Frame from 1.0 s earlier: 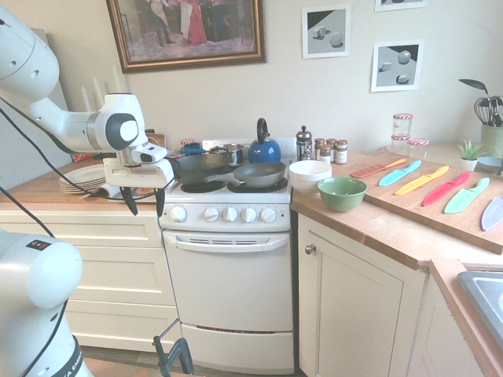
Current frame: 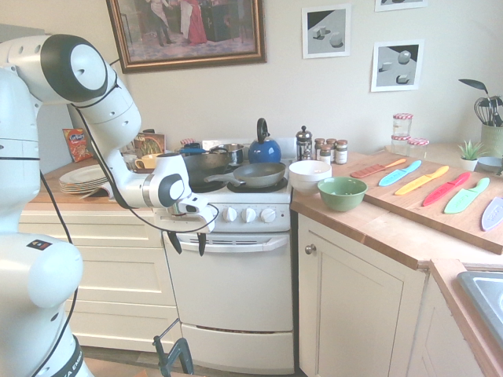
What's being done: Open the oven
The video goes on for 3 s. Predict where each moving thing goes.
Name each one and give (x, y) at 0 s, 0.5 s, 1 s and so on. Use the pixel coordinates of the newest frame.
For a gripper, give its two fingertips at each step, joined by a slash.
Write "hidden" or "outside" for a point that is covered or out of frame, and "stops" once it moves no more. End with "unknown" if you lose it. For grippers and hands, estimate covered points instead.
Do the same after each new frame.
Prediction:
white oven door: (230, 280) (230, 280) (230, 280) (230, 282) (229, 288) (228, 295) (227, 298)
robot gripper: (180, 254)/(201, 255) (187, 251)/(207, 253) (185, 273)/(205, 276) (193, 243)/(213, 244) (193, 263)/(214, 265) (193, 283)/(215, 285) (193, 295)/(215, 297)

